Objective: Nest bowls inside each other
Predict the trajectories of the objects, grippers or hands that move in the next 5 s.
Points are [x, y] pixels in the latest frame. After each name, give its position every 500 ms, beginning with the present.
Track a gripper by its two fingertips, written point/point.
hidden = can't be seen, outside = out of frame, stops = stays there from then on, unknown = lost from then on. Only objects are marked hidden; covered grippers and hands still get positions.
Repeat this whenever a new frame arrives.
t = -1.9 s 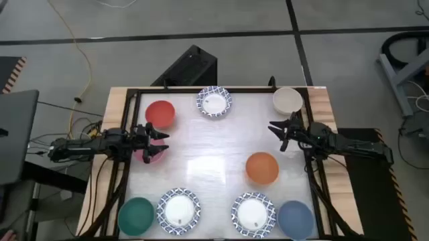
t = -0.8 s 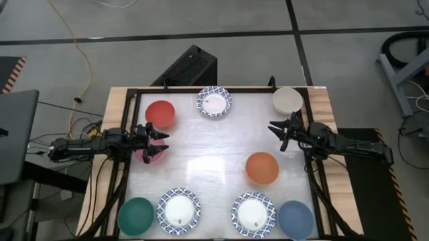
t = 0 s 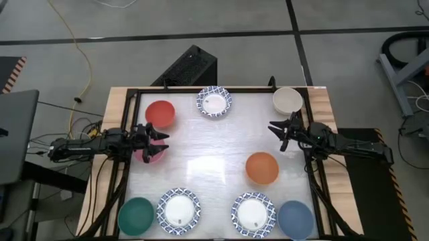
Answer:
robot's left gripper: [169, 138]/[168, 146] [169, 136]/[168, 144] [168, 134]/[168, 139] [165, 125]/[165, 127] [158, 115]/[157, 118] [159, 118]/[159, 125] [151, 114]/[151, 122] [153, 125]/[154, 134] [144, 160]/[143, 172] [158, 146]/[161, 157] [159, 140]/[163, 151]
robot's right gripper: [267, 127]/[269, 122] [267, 127]/[269, 122] [267, 127]/[269, 123] [268, 124]/[269, 121] [278, 112]/[278, 108] [260, 126]/[260, 120] [241, 153]/[240, 146] [235, 168]/[234, 161] [234, 168]/[234, 162] [228, 143]/[229, 136] [225, 118]/[225, 111]

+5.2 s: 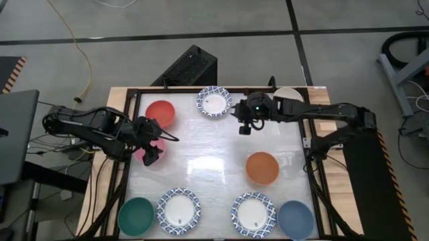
blue patterned paper plate: [214, 102] [214, 102] [214, 102] [214, 102] [214, 101] [201, 130] [183, 166] [175, 192] [180, 202] [179, 209] [178, 212]
robot's left gripper: [159, 140]/[163, 151] [160, 137]/[165, 148] [160, 137]/[164, 148] [160, 136]/[165, 147] [160, 135]/[165, 147] [161, 131]/[165, 143] [159, 135]/[164, 145] stops
robot's right gripper: [230, 112]/[231, 106] [228, 115]/[229, 105] [218, 121]/[217, 109] [223, 119]/[222, 109] [223, 114]/[223, 114] [209, 130]/[209, 130] [197, 170]/[197, 170] [187, 196]/[187, 196] [199, 202]/[199, 202] [199, 207]/[198, 207] [197, 210]/[193, 208]

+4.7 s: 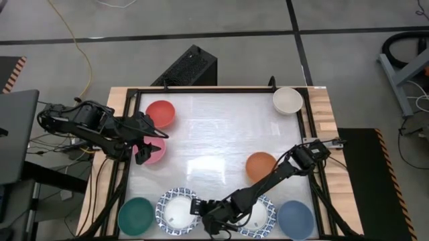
blue patterned paper plate: [253, 215] [253, 215] [253, 215] [253, 215] [253, 215] [254, 215] [248, 215] [222, 212] [187, 205] [173, 203] [174, 209]
robot's right gripper: [198, 210]/[196, 210] [197, 211]/[192, 207] [201, 211]/[194, 202] [240, 208]/[237, 195] [240, 205]/[234, 195] [242, 204]/[237, 197] [241, 201]/[240, 201] [224, 191]/[224, 191] [191, 192]/[191, 192] [188, 186]/[188, 186] [188, 194]/[188, 193]

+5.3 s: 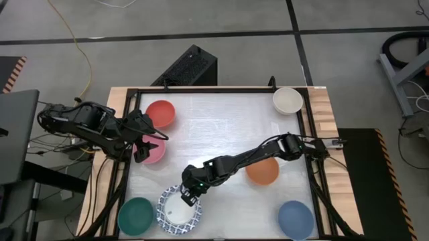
green bowl: [136, 216] [136, 216] [136, 216] [136, 216] [136, 216] [136, 216] [136, 216] [134, 213] [143, 202] [151, 178] [165, 155]
robot's left gripper: [156, 134]/[158, 146] [154, 143]/[155, 155] [141, 165]/[138, 178] [136, 184]/[132, 199] [136, 190]/[132, 204] [137, 191]/[135, 204] [136, 195]/[135, 200] [137, 197]/[137, 197] [141, 194]/[141, 194] [142, 163]/[142, 163] [154, 145]/[154, 145]
robot's right gripper: [190, 193]/[191, 193] [187, 199]/[192, 192] [188, 198]/[192, 190] [189, 203]/[193, 194] [189, 203]/[193, 194] [189, 204]/[193, 195] [189, 205]/[193, 196] [189, 205]/[193, 196] [186, 202]/[190, 193] [175, 189]/[180, 180] [181, 158]/[189, 149]

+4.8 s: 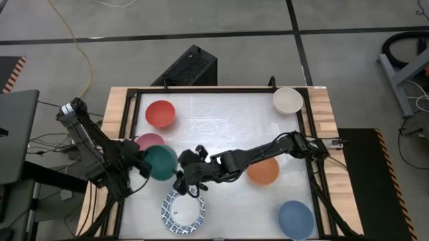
green bowl: [160, 162] [172, 143] [178, 132] [180, 128] [184, 137] [184, 166] [182, 191] [182, 199] [182, 206] stops
robot's left gripper: [148, 152]/[148, 152] [159, 133]/[159, 133] [161, 122]/[161, 122] [162, 121]/[162, 121] [161, 124]/[165, 127] [155, 132]/[162, 142] [150, 140]/[149, 152] [141, 126]/[139, 137] [140, 124]/[138, 134] stops
robot's right gripper: [173, 170]/[179, 161] [191, 149]/[200, 142] [191, 138]/[201, 130] [191, 125]/[198, 120] [200, 128]/[200, 128] [194, 148]/[194, 148] [188, 179]/[188, 179] [185, 190]/[185, 190] [188, 192]/[188, 192] [190, 193]/[190, 193] [185, 193]/[185, 193]

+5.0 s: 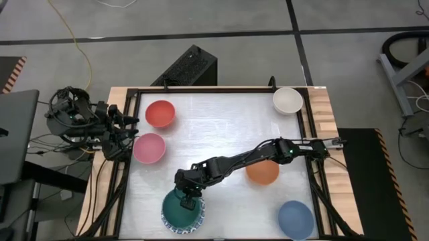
robot's left gripper: [140, 121]/[138, 131] [140, 120]/[139, 130] [140, 119]/[139, 130] [140, 119]/[139, 130] [140, 119]/[139, 130] [141, 121]/[141, 129] [144, 143]/[149, 151] [151, 151]/[156, 160] [153, 156]/[157, 165] [149, 161]/[151, 166] [157, 161]/[157, 161]
robot's right gripper: [185, 193]/[185, 193] [185, 193]/[185, 193] [188, 192]/[188, 192] [190, 196]/[191, 193] [184, 194]/[185, 187] [181, 158]/[183, 152] [199, 126]/[200, 120] [203, 125]/[203, 118] [209, 126]/[209, 119] stops

